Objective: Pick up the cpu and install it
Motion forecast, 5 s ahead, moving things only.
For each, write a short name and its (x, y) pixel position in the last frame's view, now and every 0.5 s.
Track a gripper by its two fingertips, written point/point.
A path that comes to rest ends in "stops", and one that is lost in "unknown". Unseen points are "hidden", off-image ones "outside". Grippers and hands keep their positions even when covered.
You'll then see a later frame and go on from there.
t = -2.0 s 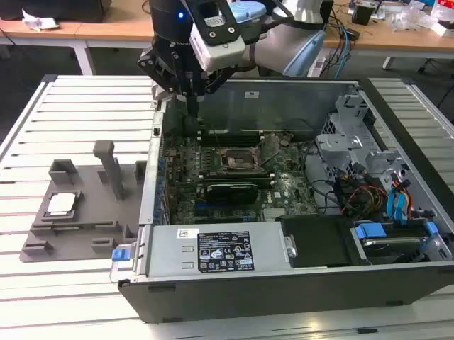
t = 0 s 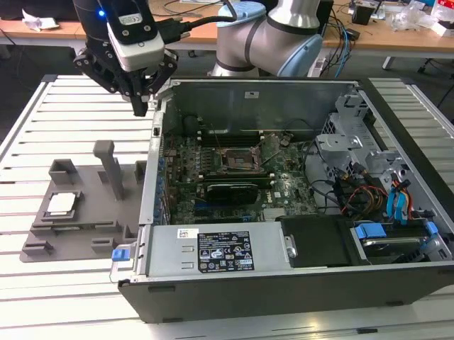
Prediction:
gripper: (144, 119)/(144, 119) (133, 119)/(133, 119) (125, 119)/(125, 119) (117, 119)/(116, 119) (105, 120)/(105, 120) (98, 120)/(97, 120) (89, 120)/(88, 120) (79, 120)/(78, 120) (59, 121)/(59, 121) (49, 121)/(49, 121) (38, 121)/(37, 121)

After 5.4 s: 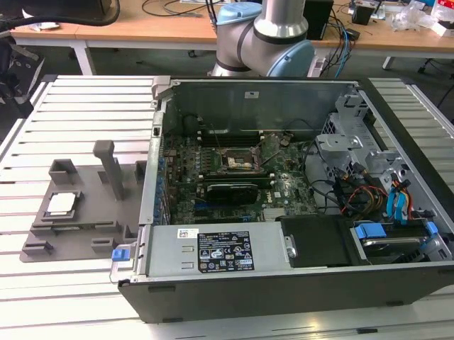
gripper: (33, 122)/(32, 122) (27, 122)/(26, 122) (26, 122)/(26, 122) (26, 122)/(25, 122) (29, 122)/(22, 122) (40, 121)/(9, 120) (40, 124)/(10, 123) (42, 126)/(11, 126) (43, 128)/(13, 128) (44, 130)/(14, 129) (45, 132)/(15, 131)

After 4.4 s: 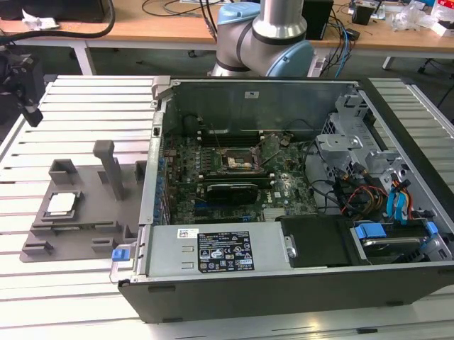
gripper: (44, 130)/(13, 129) (45, 131)/(15, 131) (46, 133)/(16, 133) (47, 136)/(18, 135) (48, 138)/(19, 137) (49, 139)/(20, 138) (50, 141)/(21, 140) (52, 143)/(23, 143) (52, 145)/(24, 144) (54, 147)/(26, 147) (55, 149)/(27, 149)

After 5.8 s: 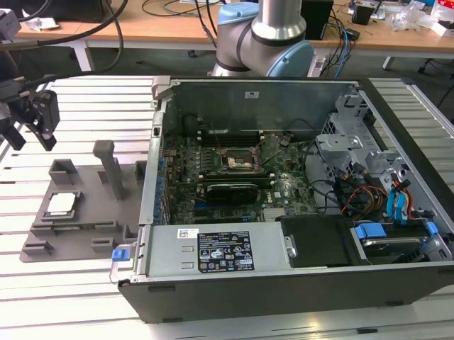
gripper: (57, 152)/(29, 151) (58, 154)/(30, 153) (59, 155)/(31, 155) (60, 157)/(33, 157) (61, 159)/(34, 159) (62, 161)/(35, 160) (63, 163)/(37, 163) (63, 166)/(37, 166) (63, 170)/(36, 171) stops

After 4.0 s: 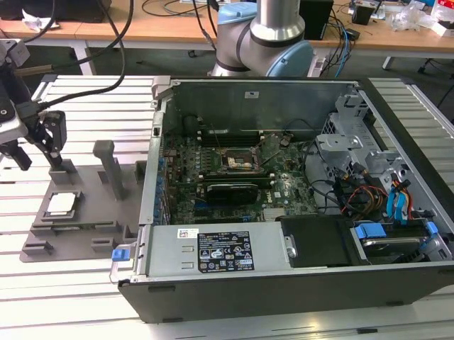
gripper: (63, 170)/(36, 171) (63, 170)/(36, 172) (64, 172)/(37, 173) (65, 173)/(38, 175) (66, 174)/(39, 176) (67, 177)/(41, 178) (68, 178)/(42, 179) (69, 179)/(43, 181) (70, 181)/(44, 182) stops

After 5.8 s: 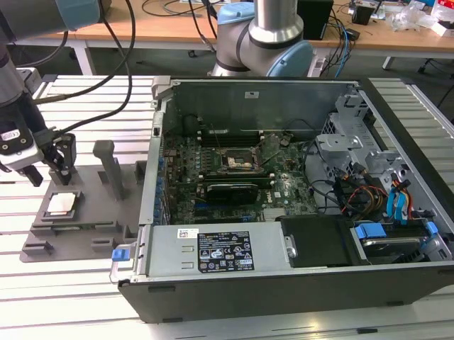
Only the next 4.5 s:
gripper: (72, 185)/(47, 187) (73, 187)/(48, 188) (74, 188)/(49, 189) (75, 189)/(50, 191) (77, 192)/(52, 194) (79, 196)/(55, 197) (79, 197)/(56, 198) (80, 198)/(56, 200) (81, 200)/(58, 201) (75, 201)/(52, 203)

